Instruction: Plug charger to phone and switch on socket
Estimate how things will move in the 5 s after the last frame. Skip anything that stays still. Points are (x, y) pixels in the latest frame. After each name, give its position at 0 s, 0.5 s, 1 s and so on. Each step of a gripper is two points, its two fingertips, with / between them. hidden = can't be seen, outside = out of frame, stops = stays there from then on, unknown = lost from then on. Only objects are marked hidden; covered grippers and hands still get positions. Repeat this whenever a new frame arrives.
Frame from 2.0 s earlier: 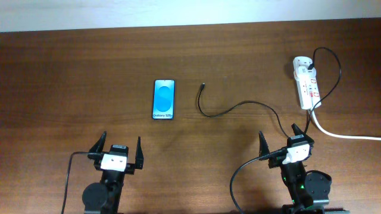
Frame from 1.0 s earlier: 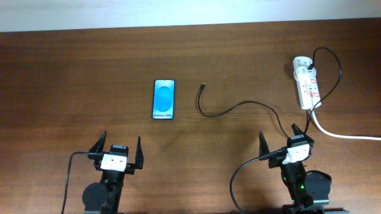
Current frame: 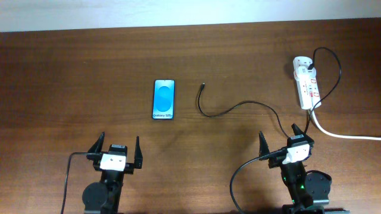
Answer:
blue-screen smartphone: (164, 99) (164, 99) (164, 99) (164, 99) (164, 99) (164, 99) (164, 99) (164, 99) (164, 99) (164, 100) (164, 91)
robot's left gripper: (104, 134)/(137, 138) (98, 113)/(131, 118) (109, 54)/(141, 62) (126, 80)/(152, 78) (153, 96)/(178, 95) (151, 91)/(177, 91) (151, 94)/(176, 94) (151, 100)/(176, 100) (153, 100)/(174, 100) (153, 101)/(174, 99) (155, 92)/(175, 90)

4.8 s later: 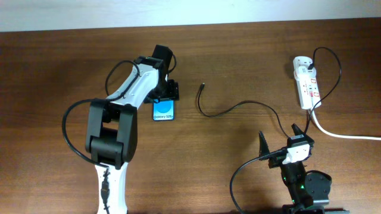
blue-screen smartphone: (164, 100) (165, 77) (171, 74) (174, 70) (163, 68) (145, 83) (142, 87) (148, 85) (163, 88) (171, 91) (174, 95)
robot's left gripper: (154, 101)/(174, 99) (155, 78)/(175, 75) (165, 80)/(180, 65) (179, 80)/(185, 56) (166, 79)/(170, 56) (138, 95)/(147, 76) (132, 96)/(143, 78) (142, 95)/(152, 76) (155, 95)/(166, 77) (166, 99)/(176, 81) (171, 104)/(183, 86)
robot's right gripper: (261, 132)/(292, 125) (261, 132)/(292, 125) (261, 132)/(292, 125) (261, 132)/(292, 125) (261, 132)/(292, 125) (261, 130)/(287, 127) (256, 128)/(271, 125) (227, 76)/(234, 83) (188, 93)/(198, 101) (180, 92)/(187, 97) (181, 91)/(186, 94)

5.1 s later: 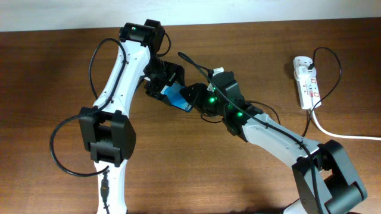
blue-screen smartphone: (175, 95) (177, 94) (177, 94) (200, 86) (219, 61) (201, 45) (194, 39) (194, 38) (194, 38) (195, 38) (172, 39)
robot's left gripper: (171, 104)/(183, 86) (173, 103)/(185, 85) (173, 104)/(186, 83) (163, 90)/(179, 67) (172, 59)/(180, 35) (179, 45)/(181, 25) (190, 36)/(191, 28) (190, 30)/(191, 25) (198, 33)/(200, 26) (199, 30)/(199, 28) (183, 25)/(183, 24)
robot's right gripper: (181, 91)/(186, 94) (182, 92)/(184, 94) (183, 93)/(183, 93) (193, 100)/(194, 100) (247, 58)/(247, 58) (204, 46)/(204, 46) (196, 39)/(196, 40) (195, 40)/(195, 40) (195, 40)/(195, 41) (195, 39)/(195, 40) (190, 34)/(195, 57)

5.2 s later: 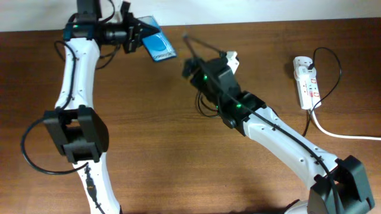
blue-screen smartphone: (156, 39) (160, 46) (163, 49) (162, 49) (164, 48) (166, 47) (173, 49) stops
black charger cable: (274, 106) (274, 106) (274, 106) (273, 106) (272, 103) (257, 107) (257, 106) stops
robot's left gripper: (159, 31)/(159, 30) (150, 39)/(150, 38) (168, 43)/(168, 42) (164, 42)/(165, 42) (168, 40)/(168, 39) (174, 39)/(174, 38) (178, 40)/(178, 39) (177, 40)/(177, 39) (179, 40)/(179, 40) (179, 40)/(179, 39) (182, 40)/(182, 40)
robot's right gripper: (187, 61)/(207, 77) (208, 76)/(222, 81) (197, 90)/(205, 93) (197, 90)/(198, 91) (214, 74)/(214, 74) (178, 98)/(178, 98) (177, 92)/(177, 92) (177, 90)/(177, 90) (177, 90)/(177, 90) (178, 88)/(179, 88) (180, 86)/(181, 86)

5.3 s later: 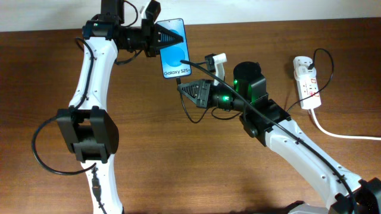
blue-screen smartphone: (174, 48) (175, 67) (175, 90) (175, 99) stops
black charger cable: (258, 104) (258, 109) (257, 114) (257, 117) stops
robot's left gripper: (183, 40)/(183, 39) (181, 56)/(181, 55) (184, 89)/(185, 89) (183, 98)/(188, 95) (176, 101)/(190, 95) (164, 94)/(181, 90) (121, 53)/(146, 43) stops
robot's right gripper: (180, 86)/(181, 86) (188, 87)/(198, 88) (197, 102)/(210, 104) (198, 105)/(212, 107) (198, 105)/(212, 107) (198, 106)/(212, 108) (198, 100)/(216, 98) (218, 91)/(248, 82) (270, 78)/(307, 75) (271, 125)/(305, 120) (266, 131)/(298, 126)

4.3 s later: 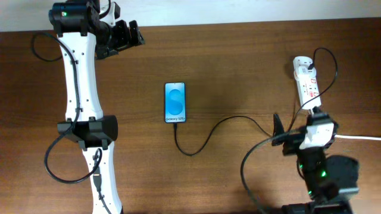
robot's left gripper: (118, 52)/(144, 42) (118, 52)/(144, 42) (118, 52)/(144, 42) (118, 52)/(144, 42) (110, 49)/(137, 39) (75, 58)/(116, 58) (101, 121)/(135, 125) (105, 133)/(137, 138) stops
robot's right gripper: (276, 113)/(313, 107) (266, 131)/(298, 126) stops

